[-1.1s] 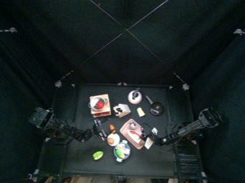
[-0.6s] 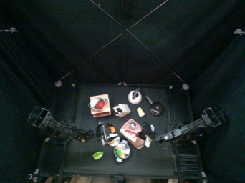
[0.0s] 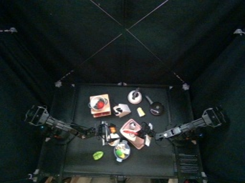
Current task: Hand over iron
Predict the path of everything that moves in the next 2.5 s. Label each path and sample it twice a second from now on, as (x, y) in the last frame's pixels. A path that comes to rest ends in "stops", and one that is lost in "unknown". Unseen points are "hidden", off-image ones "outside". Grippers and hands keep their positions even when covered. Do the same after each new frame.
robot's left gripper: (116, 132) (119, 133) (123, 135) (124, 134) stops

